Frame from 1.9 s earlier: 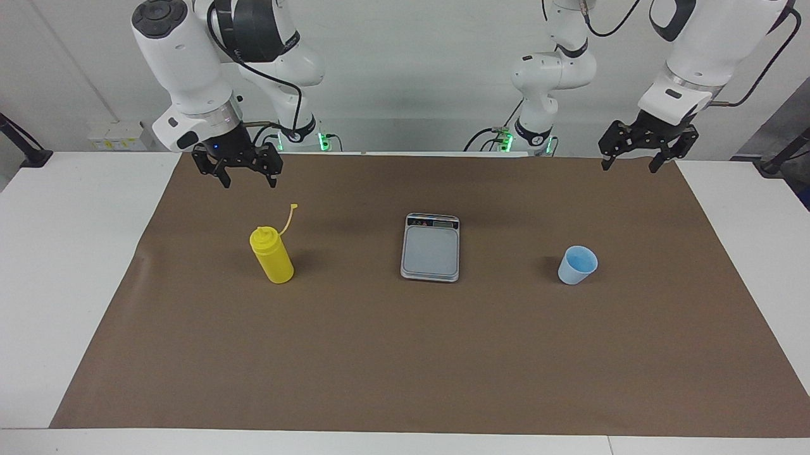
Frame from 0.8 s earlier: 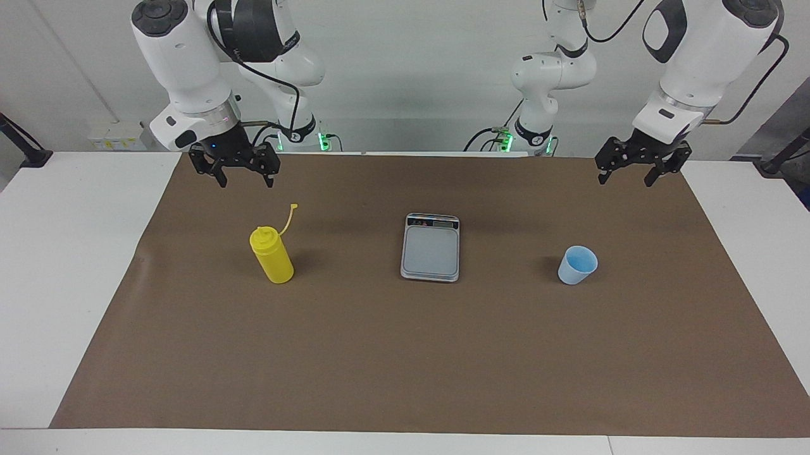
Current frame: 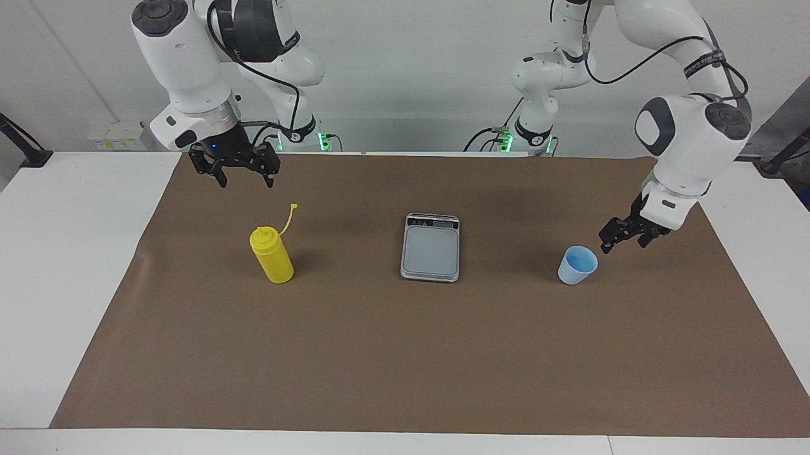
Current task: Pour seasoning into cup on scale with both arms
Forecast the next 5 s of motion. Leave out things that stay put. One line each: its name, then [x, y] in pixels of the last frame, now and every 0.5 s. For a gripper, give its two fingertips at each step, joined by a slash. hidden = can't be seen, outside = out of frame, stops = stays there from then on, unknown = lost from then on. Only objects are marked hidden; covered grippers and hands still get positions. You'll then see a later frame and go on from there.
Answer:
light blue cup: [577, 265] [577, 265] [577, 265] [576, 265] [589, 258] [548, 247] [479, 238] [442, 241] [432, 242] stops
robot's left gripper: [608, 250]/[642, 244] [591, 262]/[620, 252] [582, 266]/[609, 256] [580, 270]/[590, 267] [600, 260]/[601, 260] [567, 250]/[568, 250] [491, 241]/[493, 241] [450, 247]/[451, 247] [443, 246]/[444, 246] [436, 248]/[447, 247] [459, 247]/[495, 243]

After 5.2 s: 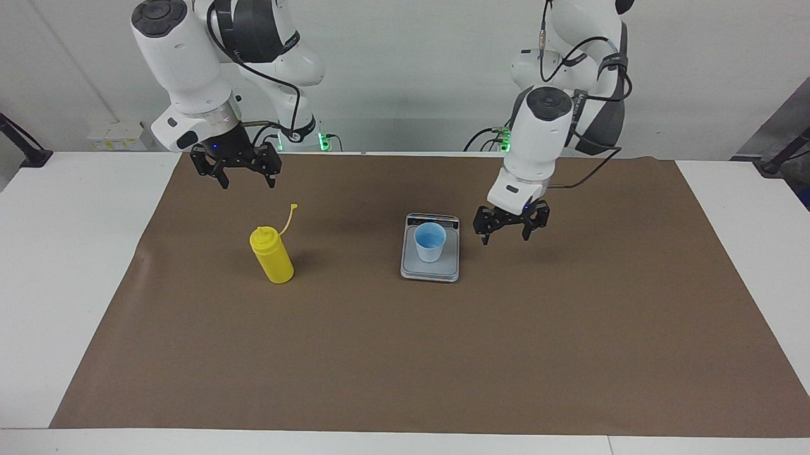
yellow squeeze bottle: [272, 254] [272, 254] [272, 254] [272, 254] [272, 254] [273, 254] [275, 254] [290, 255] [307, 255] [332, 248] [341, 240]
robot's left gripper: [487, 244]/[524, 239] [562, 221]/[604, 220] [607, 187]/[650, 185] [600, 187]/[642, 186] [612, 179]/[656, 180] stops
robot's right gripper: [227, 185]/[270, 184] [221, 191]/[264, 186] [204, 218]/[242, 198] [211, 245]/[240, 216] [236, 262]/[258, 232] [254, 271]/[274, 242] [271, 273]/[289, 243] [282, 276]/[296, 254] [307, 272]/[318, 253] [324, 265]/[335, 246] [341, 254]/[351, 237]

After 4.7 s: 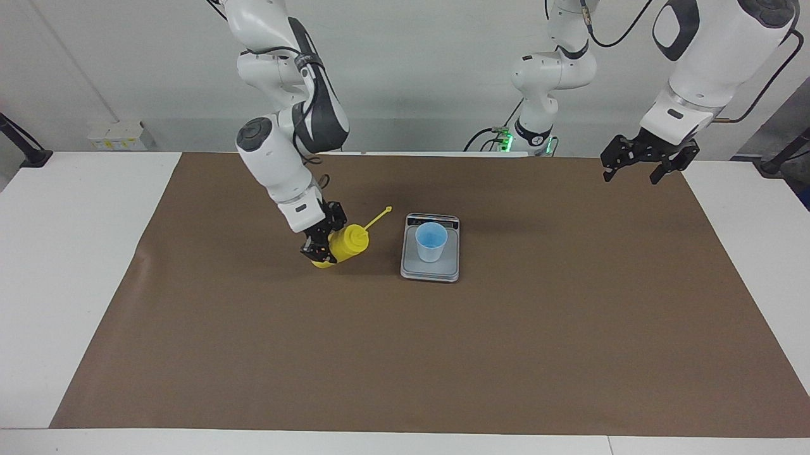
yellow squeeze bottle: [342, 245] [341, 235] [338, 234] [351, 238] [373, 239] [384, 238] [385, 239] [385, 239] [377, 239] [366, 231] [337, 230]
robot's right gripper: [333, 262]/[343, 244] [334, 246]/[344, 228] [330, 248]/[336, 231] [341, 256]/[340, 240] [370, 256]/[363, 240] [386, 251]/[375, 237] [386, 253]/[374, 239] [388, 253]/[376, 240] [375, 253]/[366, 239] [361, 245]/[359, 229] [325, 245]/[336, 227]

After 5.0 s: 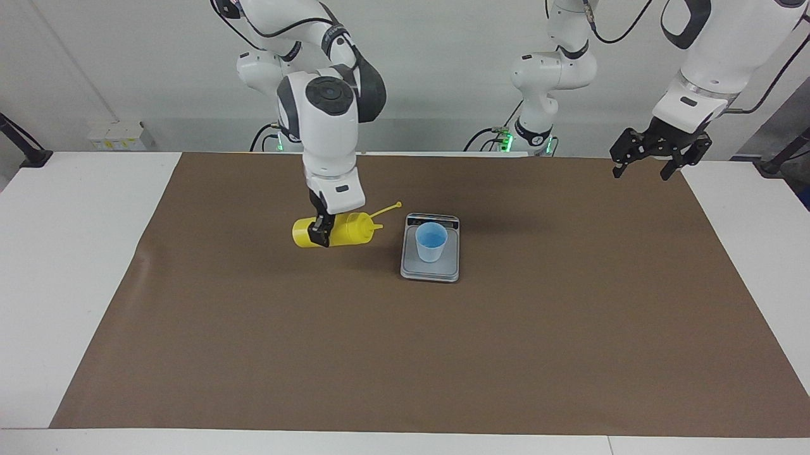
yellow squeeze bottle: [335, 230] [305, 239] [281, 249] [274, 250] [263, 251] stops
robot's right gripper: [324, 245]/[334, 227] [291, 256]/[305, 236] [276, 267]/[288, 247] [268, 266]/[280, 247] [264, 267]/[275, 250] [253, 271]/[274, 242] [244, 264]/[263, 235] [218, 246]/[238, 216] [229, 233]/[259, 204] [237, 217]/[279, 198] [238, 194]/[284, 189]

